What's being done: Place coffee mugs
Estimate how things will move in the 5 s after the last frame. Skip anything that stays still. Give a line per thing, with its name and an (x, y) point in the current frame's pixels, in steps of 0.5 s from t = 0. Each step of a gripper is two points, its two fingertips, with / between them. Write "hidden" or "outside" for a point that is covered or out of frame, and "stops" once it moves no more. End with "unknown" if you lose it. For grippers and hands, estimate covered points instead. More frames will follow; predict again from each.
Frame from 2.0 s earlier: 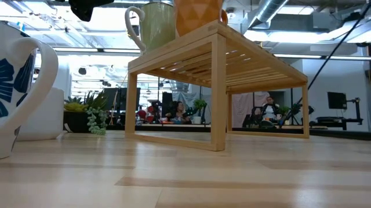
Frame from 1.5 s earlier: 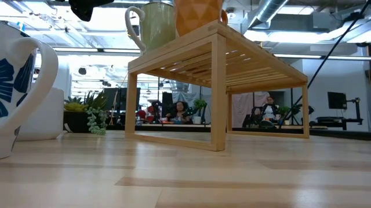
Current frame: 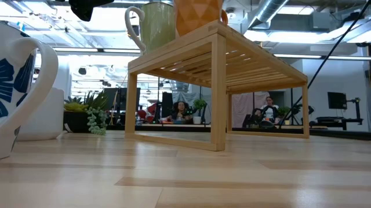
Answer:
green and white patterned mug: hidden hidden hidden (363, 1) (276, 1) (248, 10) (247, 15) (248, 20) (249, 24) (249, 25) (244, 24)
robot's right gripper: outside outside outside outside outside outside (244, 7)/(245, 8) (245, 16)/(246, 18) (245, 18)/(246, 20) (244, 16)/(248, 21) (243, 16)/(247, 23)

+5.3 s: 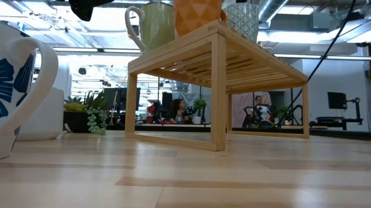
plain white mug: (36, 114) (36, 114) (36, 114) (36, 114) (36, 114) (36, 114) (36, 114) (36, 114) (36, 114) (43, 96) (60, 53)
robot's left gripper: outside outside outside outside outside outside (55, 44)/(36, 25) (47, 75)/(36, 70) (46, 92)/(36, 92) (41, 105)/(31, 110) (41, 94)/(40, 94)
robot's right gripper: (237, 1)/(241, 10) outside outside outside/(285, 2) outside outside outside outside outside stops

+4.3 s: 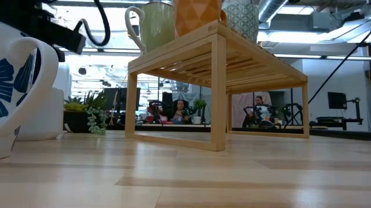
plain white mug: (36, 114) (53, 70) (70, 26) (80, 0) hidden hidden hidden hidden hidden hidden (255, 6)
robot's left gripper: (43, 103)/(32, 107) (35, 105)/(34, 106) (52, 35)/(52, 35) outside outside outside (218, 24)/(219, 23) (216, 27)/(216, 27) outside outside outside

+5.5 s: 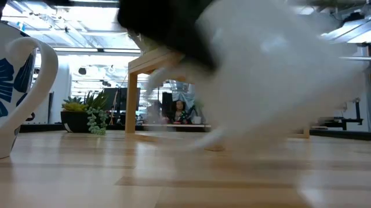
plain white mug: (267, 75) (264, 90) (263, 100) (262, 106) (262, 106) (264, 106) (280, 107) (329, 112) (363, 116) (368, 117) (368, 117)
robot's left gripper: (235, 73)/(234, 73) (236, 94)/(230, 96) (248, 55)/(229, 59) (188, 58)/(169, 54) outside outside outside outside outside outside outside
robot's right gripper: outside outside outside outside outside/(289, 15) (274, 29)/(272, 32) (315, 94)/(315, 94) outside outside outside outside

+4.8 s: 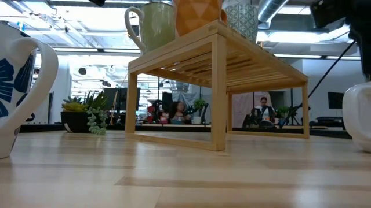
plain white mug: (368, 117) (368, 117) (368, 75) (368, 36) hidden (239, 6) hidden hidden hidden hidden hidden
robot's right gripper: (368, 72)/(367, 73) outside outside outside outside (253, 25)/(254, 26) (242, 51)/(243, 51) (239, 53)/(241, 54) (238, 53)/(241, 54) (238, 54)/(242, 54) (236, 54)/(245, 55)

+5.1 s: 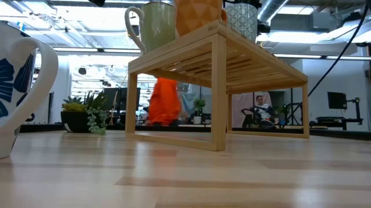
white mug with blue flowers: (13, 89) (13, 89) (13, 89) (13, 89) (13, 89) (13, 89) (13, 89) (13, 89) (13, 90) (9, 90) (1, 88)
robot's left gripper: outside outside outside outside outside outside (36, 25)/outside (57, 44)/(30, 38) (38, 69)/(10, 61) (34, 69)/(25, 67) (62, 10)/(62, 10)
robot's right gripper: (236, 54)/(245, 55) (242, 47)/(250, 48) (255, 21)/(262, 25) (291, 19)/(295, 27) outside/(274, 13) outside/(272, 9) outside/(272, 10) outside/(272, 10) outside/(272, 10) outside/(272, 10) outside/(270, 5)

